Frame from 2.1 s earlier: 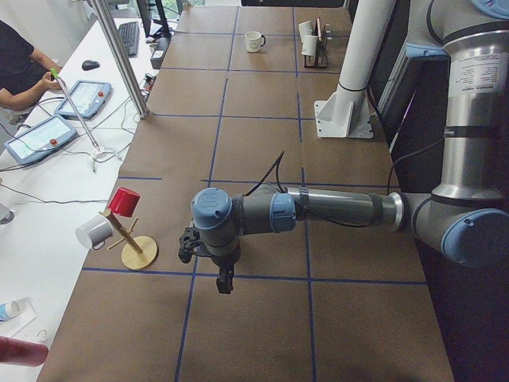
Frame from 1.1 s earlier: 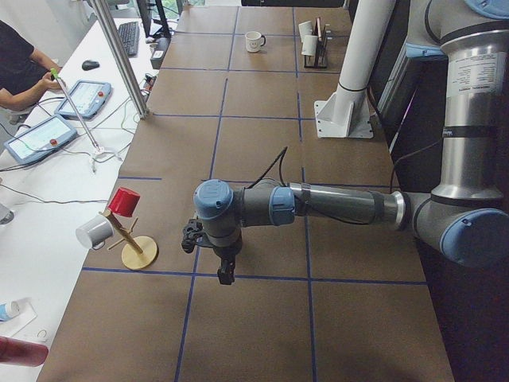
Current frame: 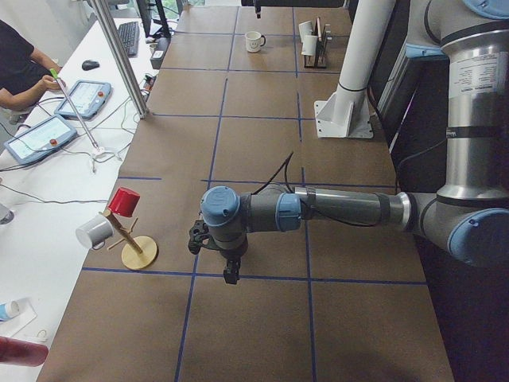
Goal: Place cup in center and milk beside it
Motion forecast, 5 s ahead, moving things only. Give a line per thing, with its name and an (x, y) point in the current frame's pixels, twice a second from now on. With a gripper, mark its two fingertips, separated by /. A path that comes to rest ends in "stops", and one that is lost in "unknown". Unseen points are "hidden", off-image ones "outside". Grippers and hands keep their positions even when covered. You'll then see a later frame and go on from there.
white mug with dark handle: (254, 41) (254, 41) (254, 42) (253, 44) (251, 50) (247, 68) (240, 93) (234, 107) stops
robot's left gripper: (237, 278)/(242, 250) (238, 278)/(244, 250) (238, 278)/(244, 249) (242, 277)/(247, 248) (246, 273)/(251, 244) (246, 270)/(251, 241) (249, 267)/(254, 239) (252, 266)/(257, 237) (241, 252)/(246, 224) (214, 218)/(220, 194) (211, 215)/(217, 193)
robot's right gripper: (261, 24)/(259, 19) (255, 36)/(255, 31) (257, 43)/(256, 39) (251, 43)/(251, 43) (252, 46)/(252, 45) (251, 65)/(251, 65) (240, 94)/(240, 93) (237, 104)/(238, 103) (240, 83)/(245, 76) (249, 49)/(252, 43) (251, 43)/(254, 37)

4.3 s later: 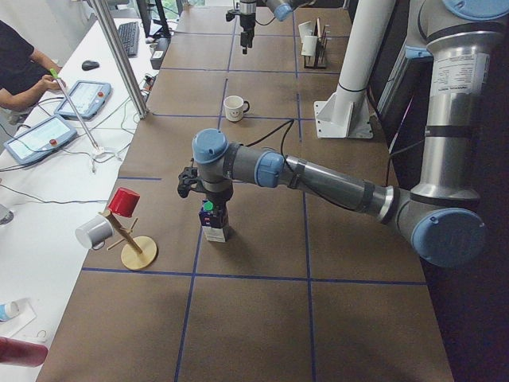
blue and white milk carton: (215, 221) (215, 221) (215, 221) (220, 204) (230, 170) (240, 136) (243, 115) (238, 113) (233, 110) stops
robot's left gripper: (221, 226)/(227, 201) (210, 213)/(216, 191) (214, 218)/(220, 197) (215, 219)/(220, 201) (211, 183)/(213, 174) (240, 128)/(241, 122) (244, 104)/(244, 99) (236, 103)/(236, 98) (233, 105)/(234, 100) (232, 102)/(233, 90) (229, 88)/(232, 74)
robot's right gripper: (247, 57)/(251, 52) (251, 44)/(253, 38) (251, 44)/(254, 37) (251, 44)/(253, 38) (252, 43)/(254, 37) (255, 34)/(256, 27) (258, 27)/(258, 20) stops

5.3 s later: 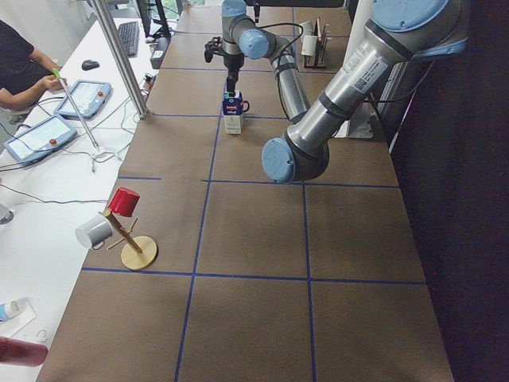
robot's left gripper: (232, 99)/(236, 84) (229, 141)/(238, 126) (216, 197)/(231, 178) (213, 243)/(228, 218) (217, 247)/(229, 220) (217, 245)/(229, 219) (222, 245)/(234, 219) stops
robot's right gripper: (259, 27)/(258, 20) (257, 18)/(256, 12) (263, 10)/(261, 5) (267, 6)/(264, 1) stops

